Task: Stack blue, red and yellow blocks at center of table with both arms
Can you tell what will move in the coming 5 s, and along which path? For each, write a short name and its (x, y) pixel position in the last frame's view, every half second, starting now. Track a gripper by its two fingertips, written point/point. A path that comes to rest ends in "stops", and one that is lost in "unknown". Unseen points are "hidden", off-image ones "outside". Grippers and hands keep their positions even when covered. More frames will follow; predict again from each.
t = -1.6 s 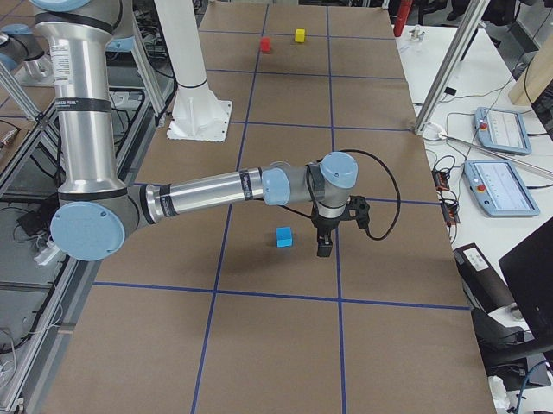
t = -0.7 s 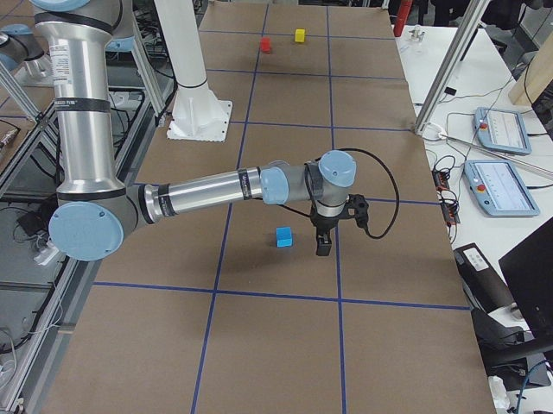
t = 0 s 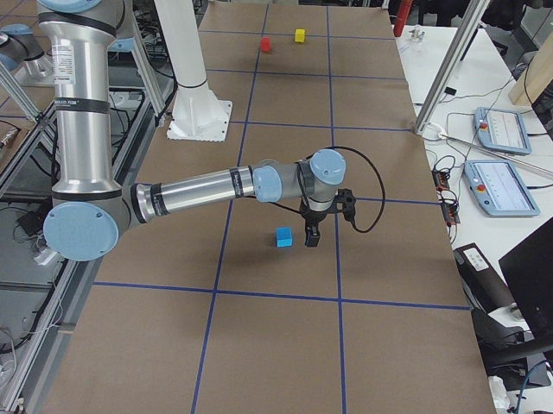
blue block: (283, 236) (283, 236) (283, 236) (283, 237) (283, 238) (288, 229) (296, 216) (304, 202) (310, 152) (312, 130) (312, 119)
robot's right gripper: (305, 217)/(308, 243) (294, 216)/(295, 240) (284, 219)/(285, 241) (283, 224)/(285, 247) (282, 226)/(284, 248) (280, 224)/(281, 245) (281, 229)/(283, 241) (299, 201)/(300, 213) (310, 146)/(309, 156) (310, 117)/(308, 126) (311, 116)/(310, 124)

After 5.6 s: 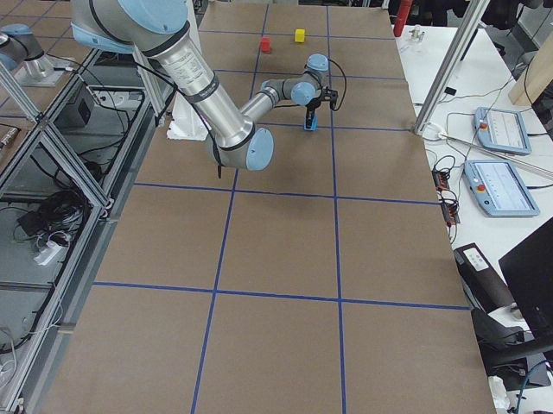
robot's left gripper: outside outside outside outside outside outside (310, 0)/(309, 7) (290, 18)/(290, 25) (279, 32)/(280, 39) (272, 35)/(272, 43) (267, 37)/(266, 45)
robot's right gripper: (309, 119)/(308, 127) (308, 120)/(307, 128) (308, 119)/(307, 127) (308, 119)/(308, 127) (309, 119)/(308, 127) (309, 116)/(309, 128) (311, 108)/(311, 123) (307, 115)/(305, 131) (306, 119)/(304, 135) (304, 122)/(303, 138) (304, 124)/(302, 140)

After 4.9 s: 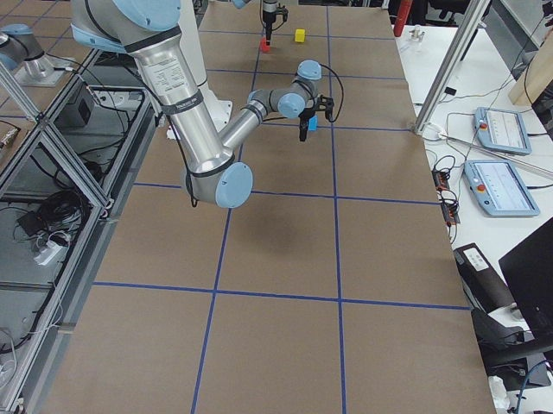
red block: (265, 45) (266, 45) (266, 46) (272, 52) (283, 65) (296, 82) (309, 99) (316, 109) (314, 111) stops
robot's left gripper: (268, 37)/(267, 45) (265, 40)/(264, 47) (265, 43)/(264, 48) (273, 52)/(272, 56) (292, 72)/(291, 77) (309, 91)/(308, 97) (316, 102)/(315, 109) (314, 108)/(313, 115) stops
robot's right gripper: (304, 124)/(302, 140) (304, 124)/(302, 140) (303, 124)/(302, 140) (308, 131)/(307, 148) (318, 154)/(319, 172) (321, 177)/(321, 197) (321, 190)/(320, 211) stops

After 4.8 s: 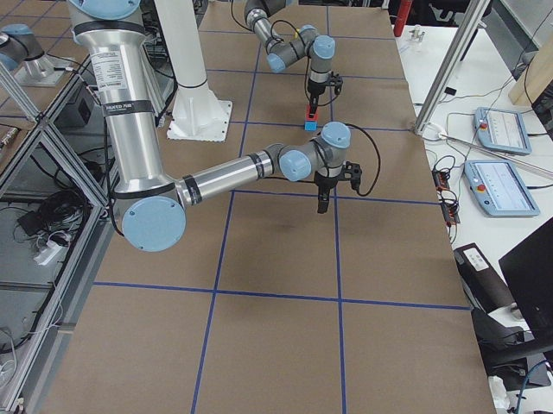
robot's left gripper: (311, 110)/(310, 117) (311, 110)/(310, 117) (310, 110)/(310, 117) (309, 110)/(309, 118) (310, 110)/(310, 118) (311, 110)/(310, 117) (311, 110)/(310, 117) (311, 109)/(310, 118) (311, 100)/(310, 113) (308, 65)/(305, 75) (307, 32)/(302, 42)

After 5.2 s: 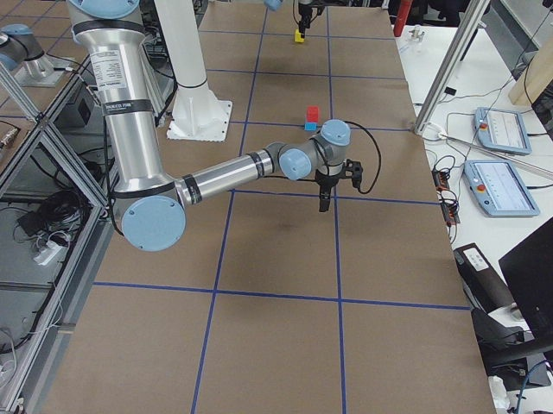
yellow block: (300, 35) (300, 35) (300, 35) (300, 35) (300, 35) (300, 35) (300, 35) (302, 38) (306, 55) (310, 73) (312, 89)
robot's left gripper: (308, 28)/(302, 37) (308, 20)/(303, 29) (306, 21)/(303, 29) (305, 23)/(302, 31) (304, 27)/(302, 35) (302, 32)/(300, 39) (301, 34)/(299, 40) (304, 38)/(302, 41) (315, 54)/(315, 57) (311, 73)/(312, 78) (313, 93)/(313, 100)

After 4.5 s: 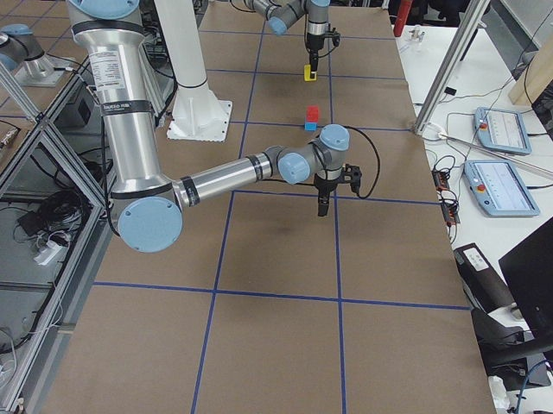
yellow block: (310, 73) (312, 89) (313, 100) (314, 102) stops
robot's left gripper: (311, 73)/(312, 78) (313, 93)/(313, 100) (314, 99)/(315, 106) (314, 100)/(315, 108) (314, 102)/(314, 109) (314, 103)/(315, 110) (314, 103)/(315, 110) (314, 100)/(315, 111) (312, 88)/(313, 99) (316, 46)/(313, 57) (327, 9)/(322, 17)
robot's right gripper: (321, 194)/(321, 215) (320, 196)/(319, 216) (320, 195)/(319, 216) (320, 196)/(319, 216) (320, 196)/(319, 217) (319, 196)/(319, 217) (320, 197)/(319, 217) (320, 196)/(319, 217) (320, 196)/(319, 217) (319, 199)/(318, 221) (311, 217)/(308, 243)

